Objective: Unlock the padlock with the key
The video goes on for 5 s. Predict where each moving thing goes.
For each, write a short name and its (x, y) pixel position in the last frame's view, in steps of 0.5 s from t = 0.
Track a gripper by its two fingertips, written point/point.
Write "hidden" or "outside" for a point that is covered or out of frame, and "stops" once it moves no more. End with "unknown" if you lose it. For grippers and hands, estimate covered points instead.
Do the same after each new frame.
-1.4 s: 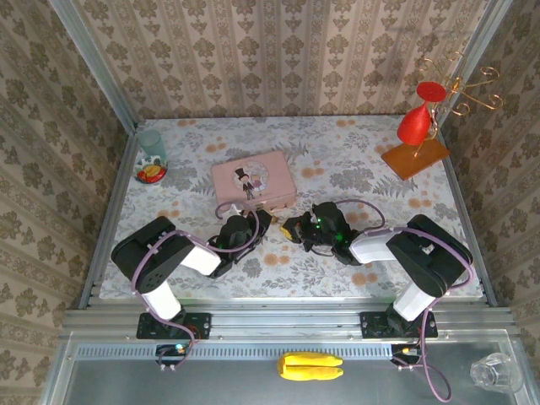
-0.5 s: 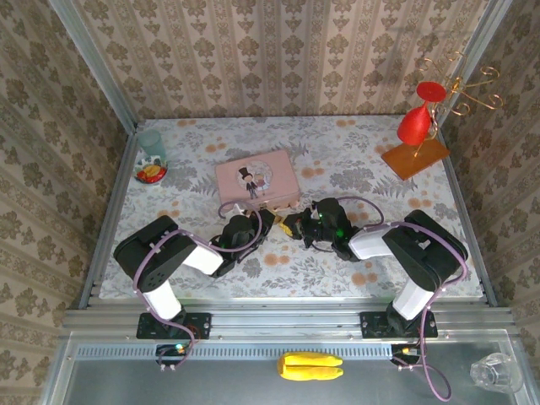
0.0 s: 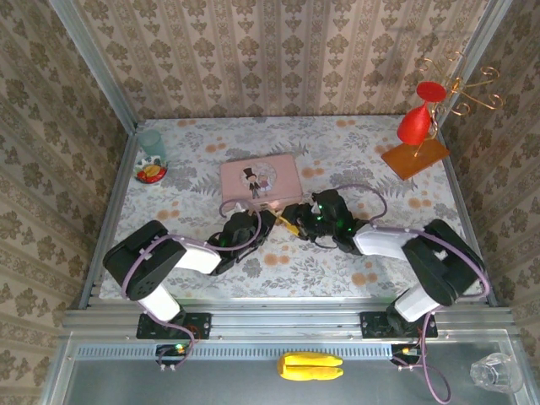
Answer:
brass padlock: (274, 216) (274, 219) (274, 223) (273, 224) (272, 224) (268, 224) (267, 224) (268, 225) stops
small key: (281, 224) (281, 227) (281, 231) (281, 233) (279, 232) (276, 233) (275, 233) (276, 235) stops
robot's right gripper: (281, 215)/(287, 224) (296, 220)/(304, 222) (289, 237)/(298, 230) (285, 238)/(290, 233) (280, 234)/(285, 229) (288, 240)/(297, 230) (286, 236)/(296, 226) (285, 236)/(294, 226) (281, 239)/(288, 231) (279, 239)/(284, 233) (279, 237)/(281, 235)

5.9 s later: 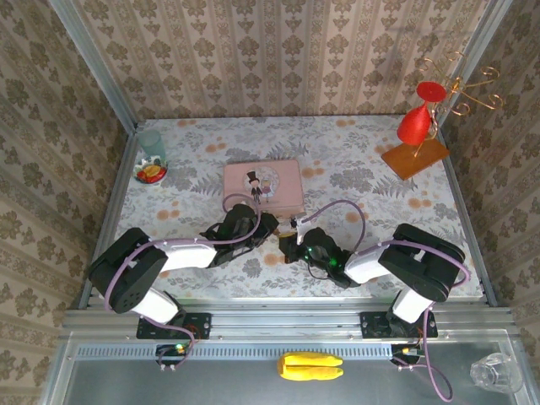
brass padlock: (273, 227) (273, 228) (273, 229) (273, 229) (271, 230) (270, 230) (269, 229) (268, 228) (271, 228) (279, 224) (286, 220)
robot's left gripper: (273, 227)/(277, 222) (273, 227)/(278, 221) (275, 226)/(278, 223) (273, 230)/(278, 226) (268, 236)/(276, 227) (255, 232)/(265, 222) (224, 216)/(241, 206) (209, 212)/(229, 202) (214, 203)/(234, 194) (216, 202)/(237, 195) (232, 205)/(253, 197)
robot's right gripper: (280, 237)/(281, 237) (278, 238)/(279, 238) (279, 237)/(280, 237) (279, 240)/(279, 241) (281, 243)/(284, 243) (280, 240)/(290, 239) (272, 230)/(282, 227) (272, 235)/(280, 232) (271, 234)/(274, 233) (274, 232)/(276, 232) (286, 225)/(289, 226)

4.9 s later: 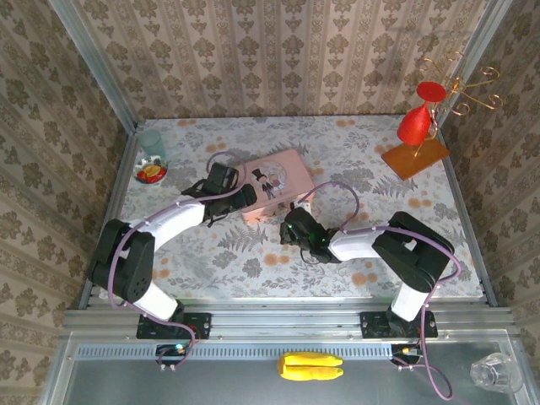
brass padlock: (285, 221) (292, 212) (293, 208) (294, 202) (295, 199) (296, 195) (302, 192) (310, 191) (299, 210) (284, 245) (286, 261)
robot's left gripper: (230, 204)/(251, 197) (238, 207)/(258, 198) (240, 207)/(260, 198) (241, 207)/(261, 198) (241, 208)/(261, 198) (241, 208)/(261, 198) (241, 208)/(262, 198) (224, 215)/(250, 209) (207, 220)/(235, 220) (196, 222)/(223, 223) (196, 224)/(223, 225)
robot's right gripper: (285, 226)/(287, 226) (293, 219)/(295, 219) (292, 213)/(294, 214) (291, 209)/(293, 210) (293, 205)/(295, 206) (298, 192)/(299, 193) (310, 192)/(312, 193) (311, 193)/(313, 194) (298, 217)/(300, 217) (286, 253)/(288, 252) (285, 266)/(290, 265)

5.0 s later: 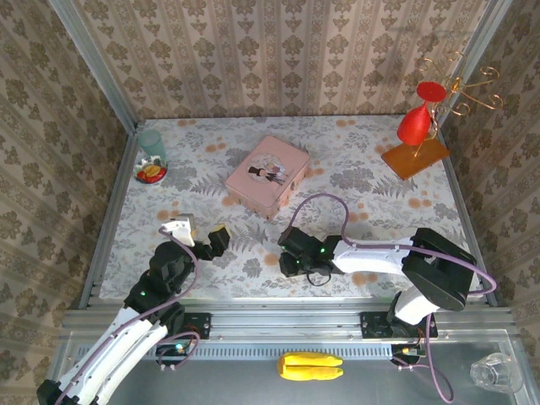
robot's left gripper: (196, 224)/(223, 225) (194, 222)/(222, 223) (176, 206)/(206, 198) (159, 190)/(192, 184) (152, 197)/(182, 193) (155, 192)/(185, 189) stops
robot's right gripper: (285, 266)/(289, 265) (292, 260)/(306, 257) (316, 210)/(343, 202) (347, 197)/(377, 193) (354, 204)/(389, 201) (356, 199)/(390, 197) (362, 192)/(394, 192) (359, 191)/(390, 190) (363, 186)/(393, 187) stops

